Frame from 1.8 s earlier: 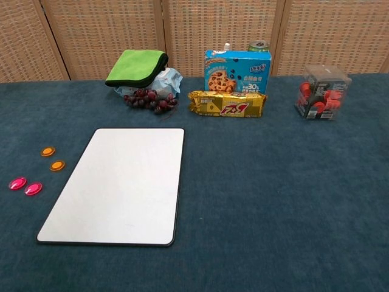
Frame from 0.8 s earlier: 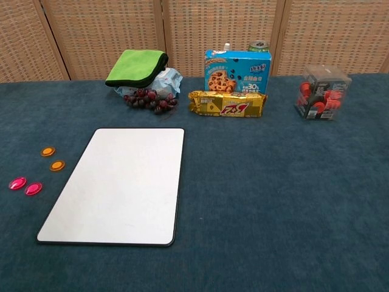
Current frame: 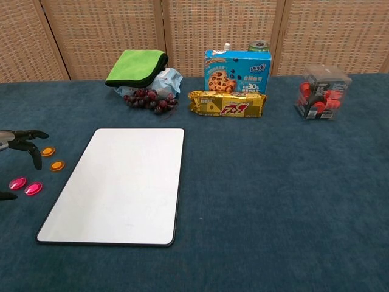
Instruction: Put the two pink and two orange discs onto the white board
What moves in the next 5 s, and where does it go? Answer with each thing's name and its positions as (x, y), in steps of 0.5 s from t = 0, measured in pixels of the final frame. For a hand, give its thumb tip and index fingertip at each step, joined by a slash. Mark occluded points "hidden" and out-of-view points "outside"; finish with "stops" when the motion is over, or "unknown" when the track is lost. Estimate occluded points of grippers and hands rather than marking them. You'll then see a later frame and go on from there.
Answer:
pink disc: (33, 189) (33, 189) (30, 191) (31, 181) (57, 186) (83, 193) stops
pink disc: (18, 183) (18, 183) (18, 183) (18, 183) (18, 183) (18, 183) (18, 183) (18, 183) (18, 183) (19, 179) (35, 169)
left robot hand: (16, 196)/(40, 169) (27, 198)/(46, 176) (26, 200)/(39, 184) (29, 189)/(39, 173) (47, 188)/(64, 165) (59, 188)/(83, 158) (19, 191)/(38, 168) (5, 192)/(21, 174) (10, 192)/(23, 176) (15, 188)/(26, 173) (32, 177)/(41, 163)

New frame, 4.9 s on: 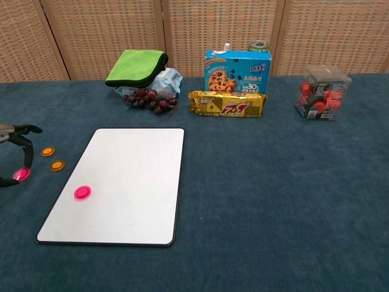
pink disc: (21, 175) (92, 148) (112, 168) (111, 184) (113, 192) stops
orange disc: (57, 165) (57, 165) (57, 165) (57, 165) (57, 165) (57, 165) (57, 165) (57, 165) (53, 167) (77, 148) (115, 154)
left robot hand: (18, 182)/(27, 168) (89, 156)/(97, 141) (109, 176)/(118, 162) (105, 188)/(119, 168) (90, 179)/(110, 152) (65, 166)/(83, 141) (53, 175)/(68, 154) (50, 175)/(63, 158) (50, 175)/(58, 161) (75, 155)/(81, 142) (113, 161)/(120, 148)

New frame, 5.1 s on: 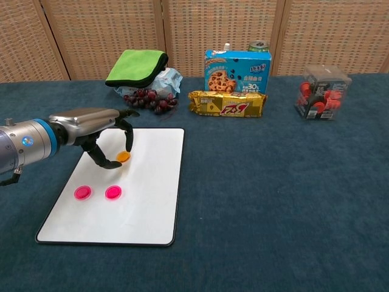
orange disc: hidden hidden (48, 151) (48, 151) (48, 151) (48, 152) (50, 151) (69, 131) (95, 145) (94, 156) (95, 160)
left robot hand: (121, 164)/(128, 151) (115, 168)/(129, 148) (73, 157)/(87, 137) (27, 160)/(40, 142) (37, 158)/(48, 141) (44, 161)/(53, 146) (48, 157)/(54, 145) (66, 137)/(73, 126) (92, 152)/(100, 141) (91, 163)/(99, 151) (92, 167)/(102, 153)

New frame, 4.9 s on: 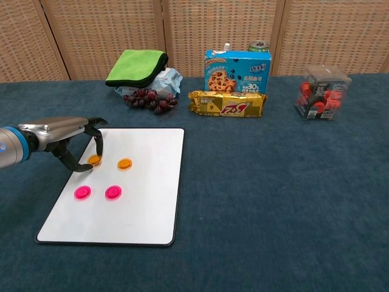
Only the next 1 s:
left robot hand: (92, 167)/(100, 155) (92, 167)/(109, 144) (55, 137)/(78, 78)

